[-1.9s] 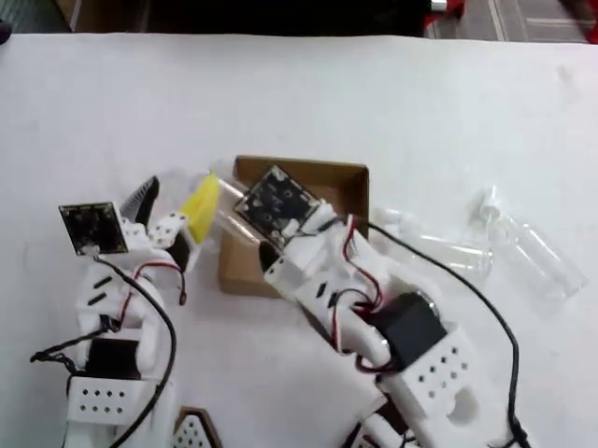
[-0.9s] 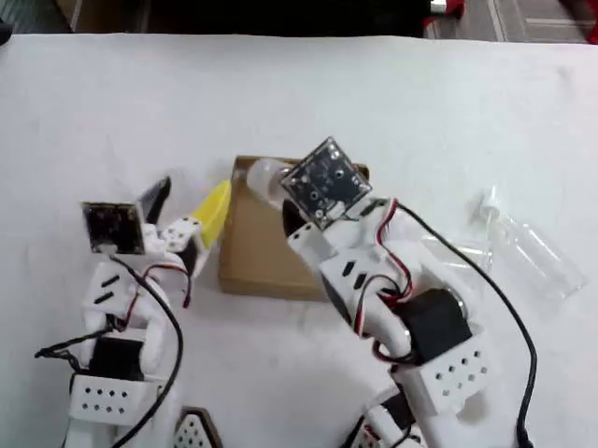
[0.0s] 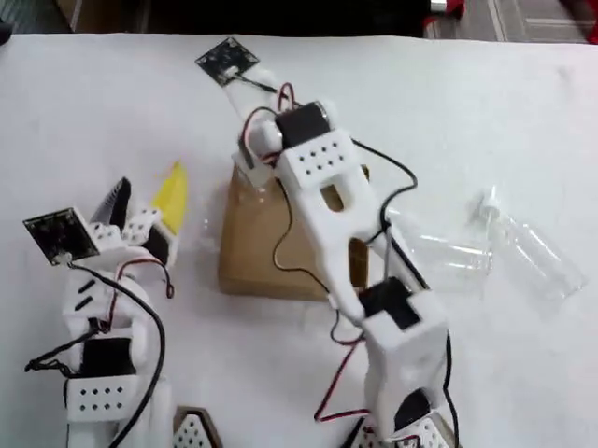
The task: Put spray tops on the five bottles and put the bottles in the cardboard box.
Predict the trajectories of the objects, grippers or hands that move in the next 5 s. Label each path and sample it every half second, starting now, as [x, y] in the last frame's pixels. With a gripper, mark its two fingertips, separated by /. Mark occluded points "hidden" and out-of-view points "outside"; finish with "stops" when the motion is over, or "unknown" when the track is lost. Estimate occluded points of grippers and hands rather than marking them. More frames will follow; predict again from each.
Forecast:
right gripper: [252, 189]/[278, 176] [247, 187]/[273, 175] [247, 187]/[275, 175] [247, 179]/[281, 166] [248, 171]/[288, 158] [304, 147]/[346, 137] [371, 194]/[411, 188] [370, 223]/[410, 216] [363, 231]/[400, 223] [363, 235]/[397, 223] [364, 237]/[396, 219]

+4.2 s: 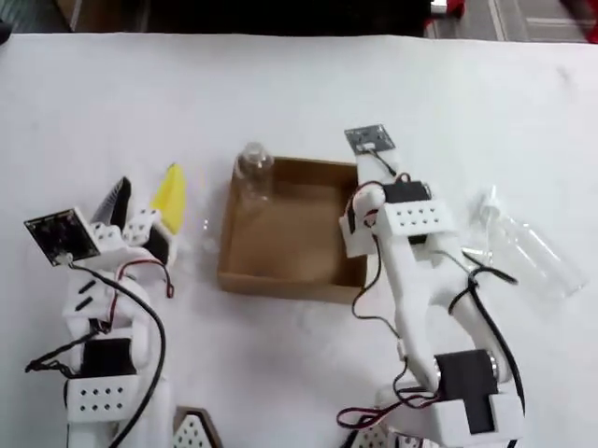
right gripper: [362, 233]/[397, 225] [363, 236]/[396, 222] [365, 238]/[395, 218] [366, 241]/[394, 215] [373, 236]/[402, 210] [379, 230]/[409, 205] [386, 225]/[417, 201] [435, 219]/[472, 219] [443, 220]/[482, 226] stops

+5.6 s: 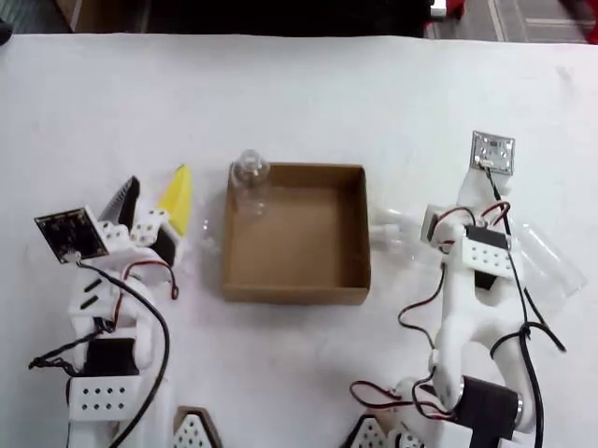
clear plastic bottle: [441, 259] [441, 259] [441, 259] [441, 259] [441, 259] [445, 272] [454, 295] [459, 295] stops
left gripper: [136, 176]/[184, 164] [136, 176]/[184, 164] [136, 176]/[184, 164] [136, 176]/[184, 164] [136, 176]/[184, 164] [136, 176]/[185, 165] [138, 175]/[189, 166] [139, 175]/[190, 166] [139, 175]/[190, 166] [139, 175]/[189, 166] [119, 180]/[166, 162]
right gripper: [441, 216]/[479, 222] [441, 216]/[479, 222] [438, 216]/[476, 221] [424, 219]/[463, 215] [418, 226]/[454, 215] [433, 244]/[465, 233] [448, 238]/[478, 226] [392, 226]/[414, 205] [389, 227]/[399, 210] [400, 194]/[410, 181] [426, 124]/[445, 115]

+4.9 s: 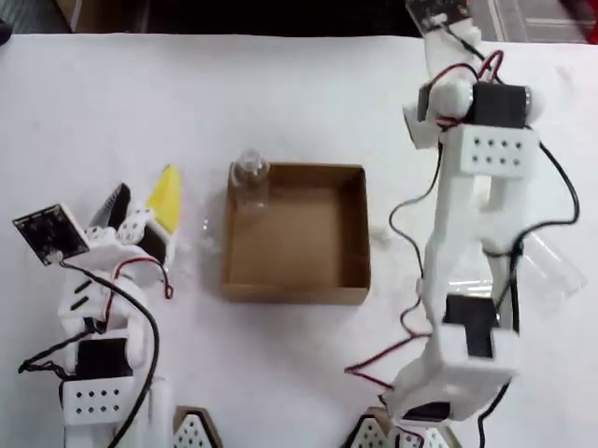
white spray top: hidden [440, 104] [392, 155] [349, 164] [280, 176] [235, 200] [234, 198] [247, 183] [244, 83] [238, 68] [223, 80]
left gripper: [123, 183]/[170, 165] [94, 167]/[148, 150] [149, 201]/[209, 210] [201, 233]/[258, 263] [222, 241]/[274, 279] [216, 227]/[268, 271] [204, 212]/[254, 250] [191, 200]/[241, 225] [174, 202]/[233, 215] [103, 192]/[159, 184] [102, 190]/[157, 180]
right gripper: [426, 127]/[444, 119] [420, 106]/[448, 97] [367, 142]/[399, 131] [324, 146]/[356, 136] [254, 165]/[283, 149] [208, 193]/[235, 175] [209, 191]/[237, 175] [224, 176]/[255, 162] [222, 75]/[252, 63] [221, 66]/[248, 57] [208, 82]/[234, 71]

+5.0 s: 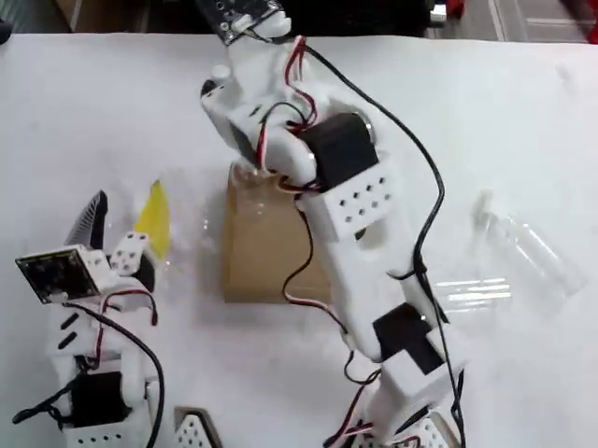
white spray top: [223, 80] [225, 77] hidden hidden [252, 155] [252, 158] [248, 162] [247, 162] [249, 158] stops
right gripper: [207, 82]/[234, 71] [208, 79]/[235, 69] [218, 96]/[243, 86] [228, 113]/[250, 103] [237, 135]/[258, 126] [239, 143]/[260, 134] [235, 147]/[256, 137] [250, 138]/[280, 126] [332, 88]/[376, 74] [416, 117]/[463, 115] [445, 176]/[489, 181]

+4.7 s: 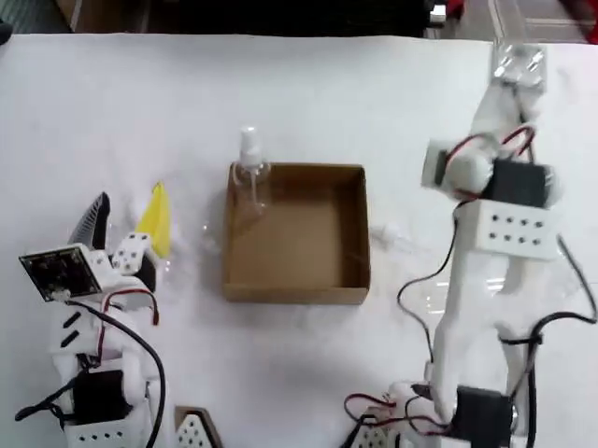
right gripper: [450, 149]/[496, 157] [441, 193]/[484, 198] [451, 193]/[495, 203] [451, 191]/[494, 201] [462, 193]/[504, 200] [493, 202]/[529, 197] [510, 221]/[537, 203] [502, 223]/[526, 205] [494, 225]/[514, 206] [490, 227]/[507, 207] [489, 225]/[503, 207]

